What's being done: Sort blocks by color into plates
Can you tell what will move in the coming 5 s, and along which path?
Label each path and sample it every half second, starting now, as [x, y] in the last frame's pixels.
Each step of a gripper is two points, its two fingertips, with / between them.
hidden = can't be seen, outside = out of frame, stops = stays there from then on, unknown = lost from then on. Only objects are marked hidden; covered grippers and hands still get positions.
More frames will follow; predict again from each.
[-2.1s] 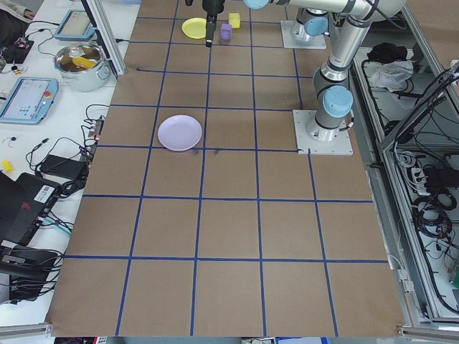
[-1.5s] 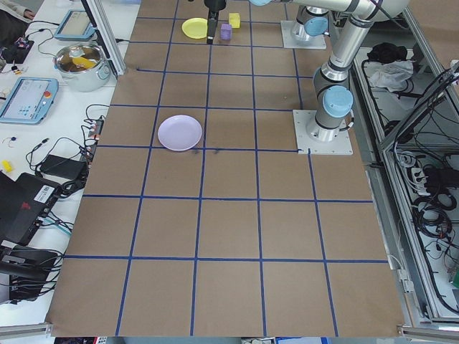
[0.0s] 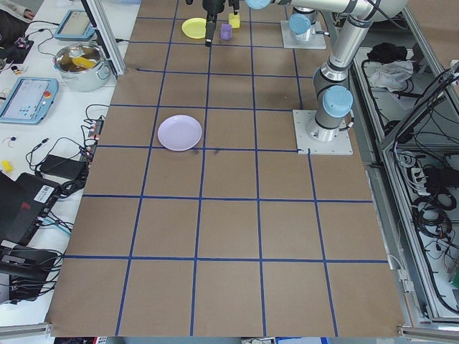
yellow block: [235, 20] [235, 20] [235, 20] hidden hidden hidden [202, 22] [201, 24] [201, 26] stops
right gripper: [236, 14]/[236, 11] [236, 17]/[236, 13] [235, 20]/[235, 16] outside outside outside [202, 23]/[202, 19] outside outside outside outside

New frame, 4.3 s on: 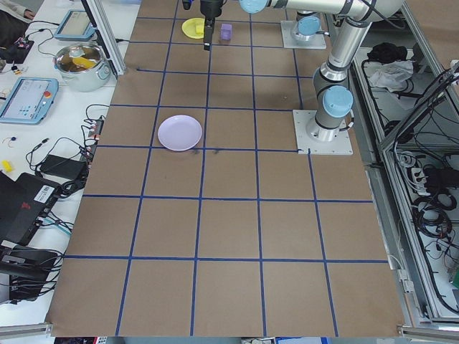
purple block: [226, 32] [225, 31] [224, 31] [224, 34] [225, 47] [226, 60] [228, 72] [229, 85] stops
left gripper: [207, 50]/[207, 47] [207, 50]/[207, 46] [208, 49]/[208, 46] [208, 49]/[208, 45] [207, 49]/[207, 46] [207, 50]/[207, 46] [207, 50]/[207, 47] [207, 51]/[207, 47] [212, 49]/[213, 45] [219, 50]/[220, 46] [227, 57]/[228, 53]
right gripper: outside outside outside [223, 36]/[223, 32] [224, 50]/[225, 44] [226, 60]/[227, 54] [228, 69]/[228, 64] [230, 79]/[230, 73] outside outside outside

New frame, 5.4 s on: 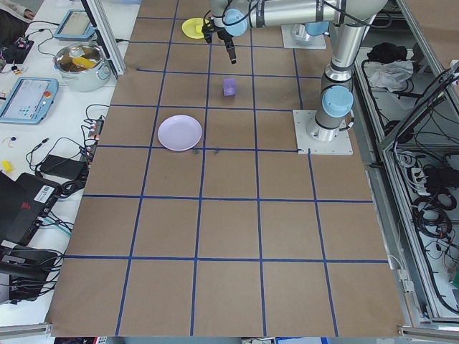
purple block: [229, 87] [229, 87] [229, 87] [229, 87] [229, 84] [228, 80] [225, 78] [204, 90] [184, 102] [182, 113] [179, 124]
left gripper: [234, 64]/[235, 59] [233, 72]/[234, 67] [232, 80]/[232, 74] [231, 87]/[231, 81] [229, 86]/[230, 80] [226, 83]/[228, 77] [223, 81]/[225, 75] [201, 92]/[204, 87] [180, 104]/[184, 98] [178, 114]/[182, 108] [175, 124]/[180, 118]

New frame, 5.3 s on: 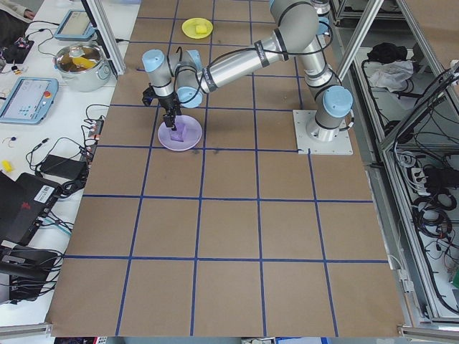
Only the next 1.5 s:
left gripper: [173, 130]/[179, 125] [184, 100]/[188, 95] [195, 70]/[197, 66] [202, 48]/[203, 44]

